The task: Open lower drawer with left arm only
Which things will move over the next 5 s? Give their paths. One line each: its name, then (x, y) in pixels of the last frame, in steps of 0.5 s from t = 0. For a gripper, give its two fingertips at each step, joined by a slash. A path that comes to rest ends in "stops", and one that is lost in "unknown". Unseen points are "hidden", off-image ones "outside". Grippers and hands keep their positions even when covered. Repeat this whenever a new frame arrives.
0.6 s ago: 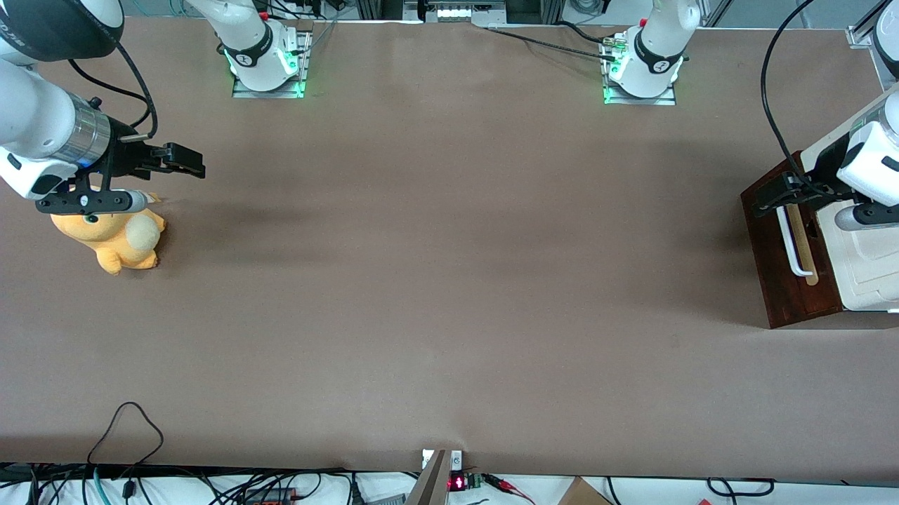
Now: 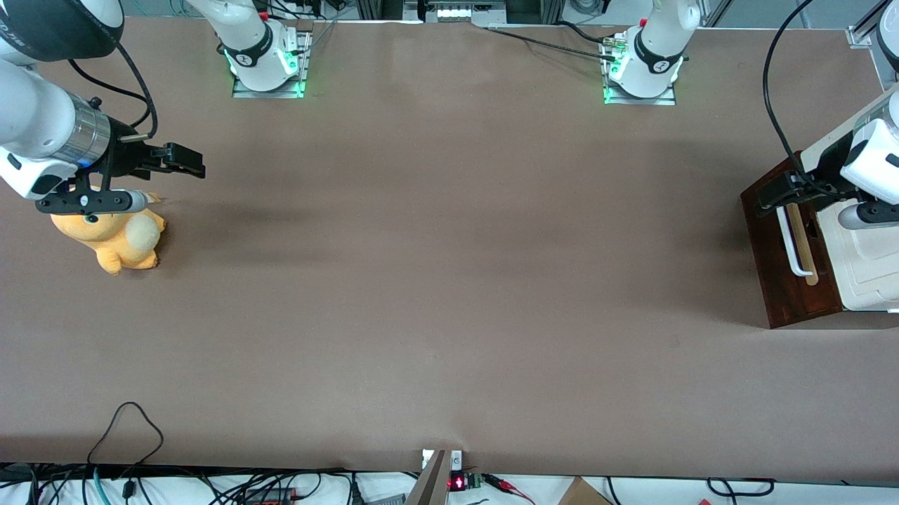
gripper: (758, 212)/(812, 207) (757, 211)/(810, 207) (751, 213)/(804, 210) (747, 225)/(801, 220) (730, 229)/(781, 222) (734, 229)/(780, 224) (757, 222)/(799, 217) (763, 223)/(802, 218) (771, 222)/(806, 213) (764, 224)/(796, 214) (769, 224)/(799, 216)

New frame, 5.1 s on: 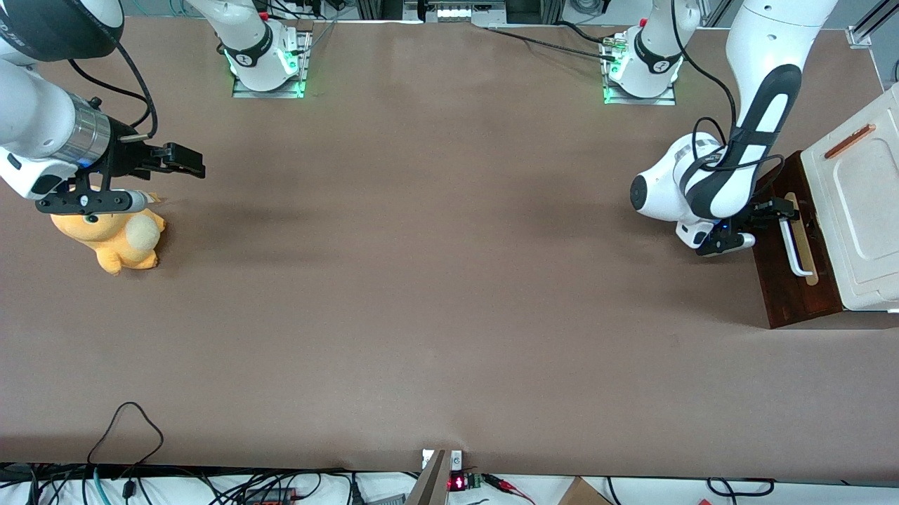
wooden drawer with white handle: (847, 238) (847, 238) (847, 238) (847, 238) (841, 239) (819, 239) (795, 240) (779, 241) stops
gripper: (769, 224)/(799, 216) (778, 223)/(799, 217) (785, 222)/(799, 218) (789, 222)/(796, 219) (784, 223)/(792, 221) (764, 225)/(771, 223) (729, 228)/(736, 226) (701, 238)/(720, 233) (682, 232)/(729, 221) (717, 210)/(774, 199) (750, 201)/(810, 198)

